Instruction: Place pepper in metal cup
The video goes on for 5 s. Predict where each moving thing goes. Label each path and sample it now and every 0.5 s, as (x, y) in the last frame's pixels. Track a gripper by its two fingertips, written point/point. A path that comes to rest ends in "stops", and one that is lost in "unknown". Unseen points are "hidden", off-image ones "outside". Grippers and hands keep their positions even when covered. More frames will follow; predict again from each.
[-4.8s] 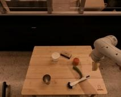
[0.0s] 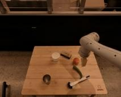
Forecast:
robot's right gripper: (83, 65)/(79, 53) (80, 69)/(79, 57) (78, 71)/(78, 59) (77, 74)/(79, 61) (77, 74)/(80, 63) (78, 75)/(81, 63) (79, 73)/(82, 62) (80, 72)/(82, 61) stops

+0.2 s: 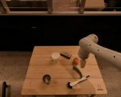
robot's right gripper: (82, 67)/(78, 54) (79, 70)/(79, 58) (78, 72)/(79, 60) (77, 74)/(79, 62) (78, 75)/(81, 63) (78, 74)/(81, 62) (79, 73)/(82, 62) (80, 72)/(83, 61) (80, 71)/(82, 62) (80, 71)/(83, 61) (81, 71)/(83, 61)

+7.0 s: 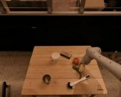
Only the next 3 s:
robot's right gripper: (79, 69)/(81, 62) (79, 70)/(81, 61) (79, 70)/(81, 61) (78, 73)/(80, 63) (77, 75)/(80, 65) (76, 72)/(78, 66) (77, 69)/(78, 68)

